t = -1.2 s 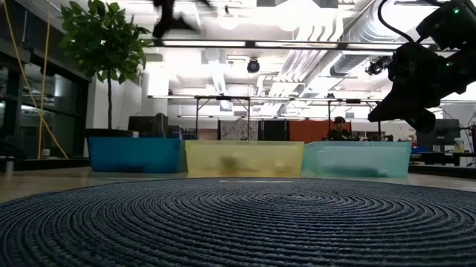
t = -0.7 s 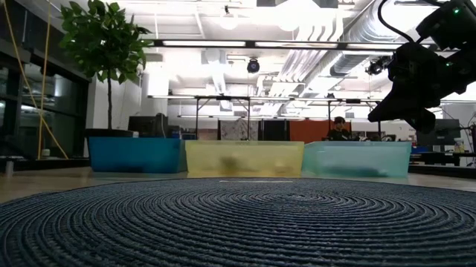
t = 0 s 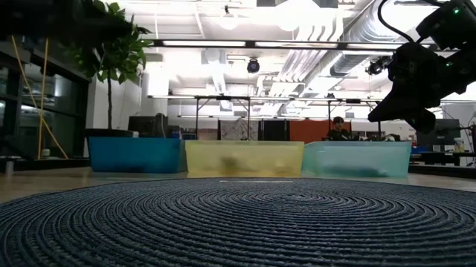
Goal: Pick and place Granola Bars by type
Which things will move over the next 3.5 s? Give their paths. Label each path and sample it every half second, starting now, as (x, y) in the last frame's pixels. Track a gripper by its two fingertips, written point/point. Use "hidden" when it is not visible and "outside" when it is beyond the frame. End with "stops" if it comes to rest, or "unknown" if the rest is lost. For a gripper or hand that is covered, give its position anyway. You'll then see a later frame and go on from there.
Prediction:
robot's left gripper: (132, 24)/(132, 24) (125, 54)/(125, 54) (125, 62)/(125, 62) (129, 71)/(129, 71) (127, 61)/(127, 61) (126, 65)/(126, 65) stops
robot's right gripper: (369, 119)/(369, 119) (369, 119)/(369, 119) (369, 119)/(369, 119) (370, 42)/(370, 42) (388, 31)/(388, 31) stops

